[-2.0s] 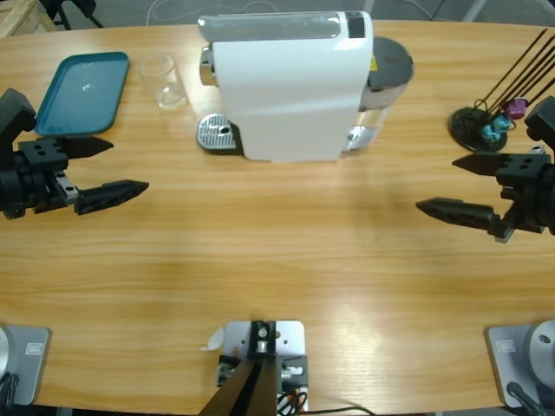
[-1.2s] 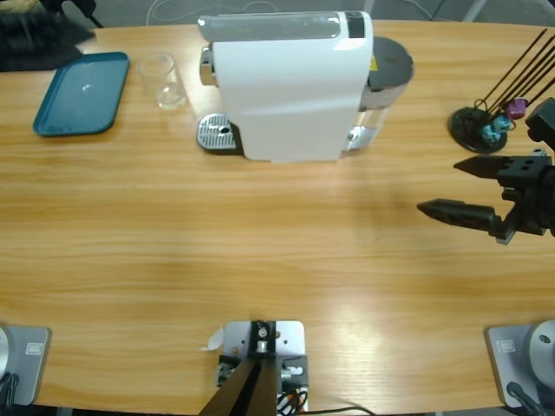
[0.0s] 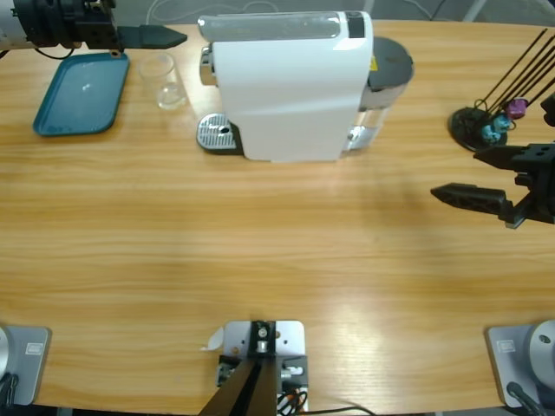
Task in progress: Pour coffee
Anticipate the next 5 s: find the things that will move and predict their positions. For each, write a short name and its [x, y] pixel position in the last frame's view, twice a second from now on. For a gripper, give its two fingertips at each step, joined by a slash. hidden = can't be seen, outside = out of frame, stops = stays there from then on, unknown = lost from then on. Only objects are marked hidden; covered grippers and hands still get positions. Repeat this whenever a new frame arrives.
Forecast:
silver coffee machine lid: [270, 26] [270, 26] [270, 26] [271, 25] [328, 9] stops
left gripper: [187, 37]/[165, 30] [196, 33]/[186, 19] [205, 29]/[208, 7] [206, 26]/[208, 14] outside outside outside [43, 103]/[2, 79] [58, 105]/[12, 82] [64, 107]/[16, 83] [65, 107]/[16, 84]
right gripper: [430, 192]/[473, 156] [431, 191]/[473, 156] [431, 191]/[473, 156] [431, 191]/[473, 156] [431, 191]/[473, 156] [439, 183]/[485, 150] [448, 175]/[496, 144] [460, 160]/[510, 134] [490, 122]/[530, 105] [495, 111]/[529, 96] [494, 113]/[523, 97]

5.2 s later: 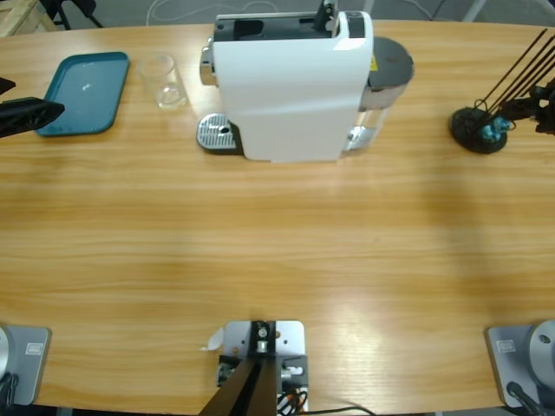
purple coffee capsule: [516, 108] [516, 108] [516, 108] [516, 108] [516, 108] [516, 108] [516, 108] [516, 108] [516, 108] [521, 104] [528, 98]
right gripper: [496, 113]/[523, 97] [495, 116]/[513, 100] [500, 120]/[513, 101] [497, 119]/[512, 101] [500, 118]/[512, 98] [507, 116]/[516, 93] [525, 109]/[532, 83] [497, 111]/[525, 94] [489, 112]/[517, 98] [499, 110]/[521, 92] [515, 105]/[530, 81]

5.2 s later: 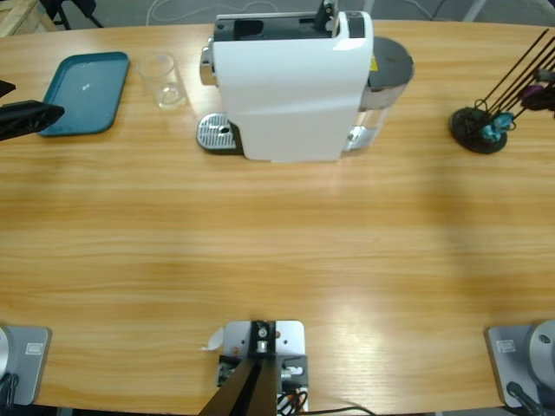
purple coffee capsule: [532, 95] hidden [498, 11] [292, 11] [237, 7] [239, 7] [241, 12] [244, 16] hidden hidden hidden
left gripper: [65, 110]/[16, 87] [56, 103]/[8, 80] [56, 105]/[8, 82] [56, 106]/[9, 84] [56, 106]/[9, 83] [61, 109]/[7, 83] stops
right gripper: [521, 103]/[533, 76] outside [498, 28]/[503, 3] [290, 30]/[295, 8] [244, 19]/[245, 2] [247, 19]/[248, 1] [247, 25]/[248, 7] [246, 32]/[247, 14] [249, 39]/[252, 14] outside outside

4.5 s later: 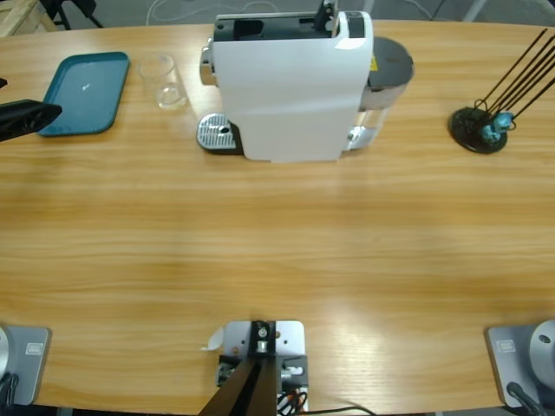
silver coffee machine lid: [328, 9] [328, 9] [328, 9] [325, 8] [314, 8] [298, 8] [282, 8] [276, 10] [272, 15] [270, 20] [270, 22]
right gripper: outside outside outside outside outside outside [232, 10]/[232, 2] [228, 15]/[229, 6] [225, 18]/[226, 10] [225, 23]/[226, 14] [274, 37]/[288, 15]

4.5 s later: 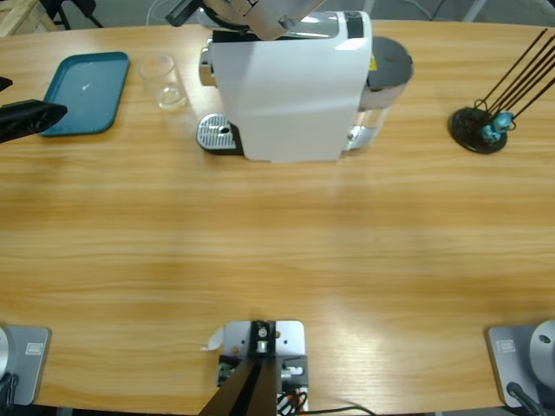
left gripper: [68, 108]/[13, 82] [67, 109]/[13, 82] [66, 109]/[12, 82] [72, 104]/[16, 75] [120, 77]/[69, 53] [160, 69]/[118, 51] [173, 72]/[135, 56] [180, 78]/[148, 64] [180, 77]/[151, 65] [178, 72]/[150, 62] [171, 80]/[140, 68]
right gripper: [225, 23]/[226, 14] [274, 37]/[288, 15] [324, 51]/[349, 17] [402, 104]/[445, 51] [462, 170]/[515, 110] [464, 193]/[516, 138] [459, 197]/[510, 145] stops

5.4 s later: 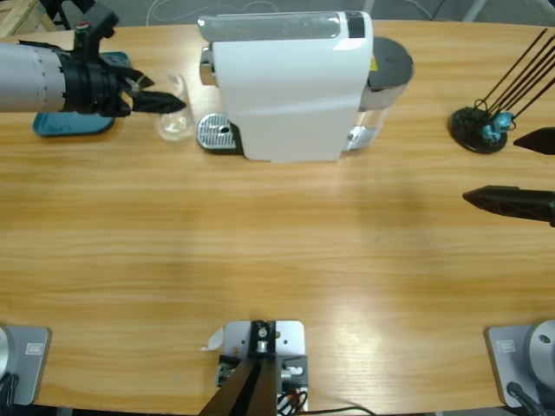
clear glass cup: [168, 107] [190, 115] [201, 116] [207, 117] stops
left gripper: [186, 105]/[155, 83] [210, 120]/[183, 94] [218, 129]/[189, 98] [177, 130]/[141, 89] [78, 136]/[37, 89] [36, 153]/[0, 113] stops
right gripper: [462, 196]/[512, 143] [473, 198]/[523, 143] [473, 197]/[523, 142] [471, 194]/[522, 140] [457, 129]/[502, 82] [421, 23]/[449, 0] outside outside [351, 13]/[356, 7] [350, 17]/[354, 12] [350, 11]/[356, 6]

